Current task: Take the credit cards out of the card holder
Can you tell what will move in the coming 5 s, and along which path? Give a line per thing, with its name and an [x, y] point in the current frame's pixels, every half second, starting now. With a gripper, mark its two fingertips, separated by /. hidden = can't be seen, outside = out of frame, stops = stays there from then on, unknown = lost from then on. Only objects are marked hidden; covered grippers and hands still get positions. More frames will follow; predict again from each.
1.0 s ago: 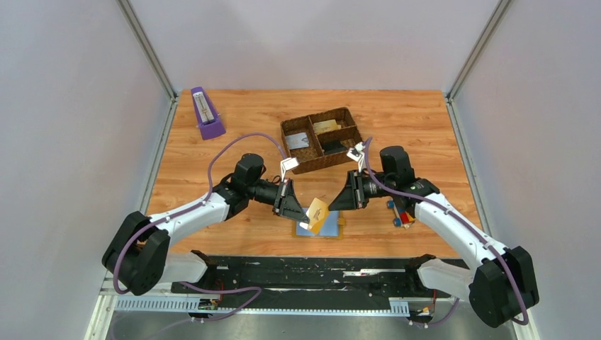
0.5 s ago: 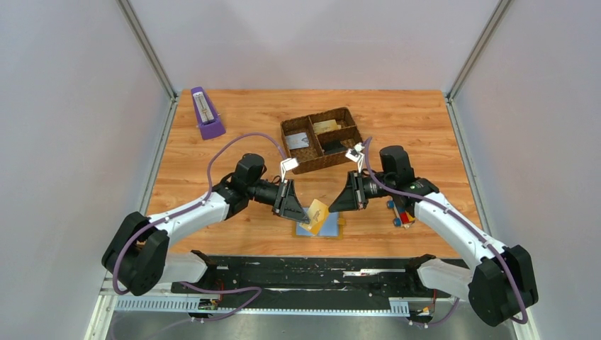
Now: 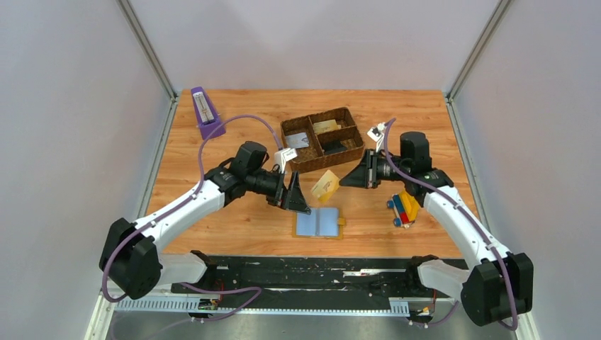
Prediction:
gold credit card: [325, 186] [336, 132] [334, 122] [330, 122] [325, 123] stops
robot's left gripper: [297, 207]/[310, 211] [272, 200]/[292, 208] [261, 195]/[283, 204] [259, 194]/[281, 203] [258, 194]/[280, 203] [256, 193]/[279, 202] [253, 193]/[277, 201] [253, 193]/[277, 201] [254, 192]/[277, 198] [250, 193]/[274, 198] [242, 191]/[266, 196]
robot's right gripper: [340, 181]/[340, 181] [350, 126]/[350, 127] [344, 108]/[344, 108] [337, 117]/[338, 118] [333, 121]/[333, 122] [331, 119]/[333, 121] [333, 118]/[336, 121] [333, 118]/[337, 120] [323, 138]/[334, 142] [290, 207]/[309, 209] [297, 219]/[316, 221]

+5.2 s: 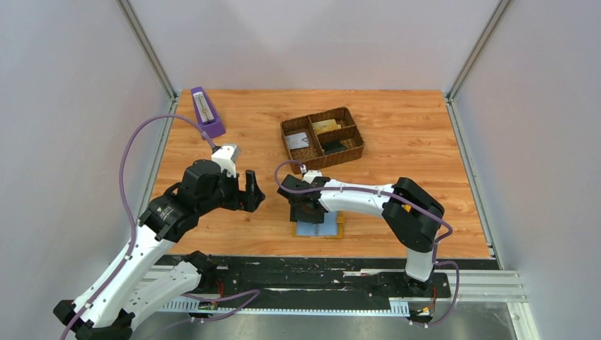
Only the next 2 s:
robot's left gripper: [239, 190]/[264, 195] [238, 191]/[263, 194] [242, 191]/[267, 194] [248, 183]/[272, 188] [239, 173]/[264, 180]
robot's right gripper: [299, 220]/[313, 221] [300, 221]/[312, 221] [304, 210]/[319, 210] [333, 187]/[361, 191] [360, 183]/[385, 190]

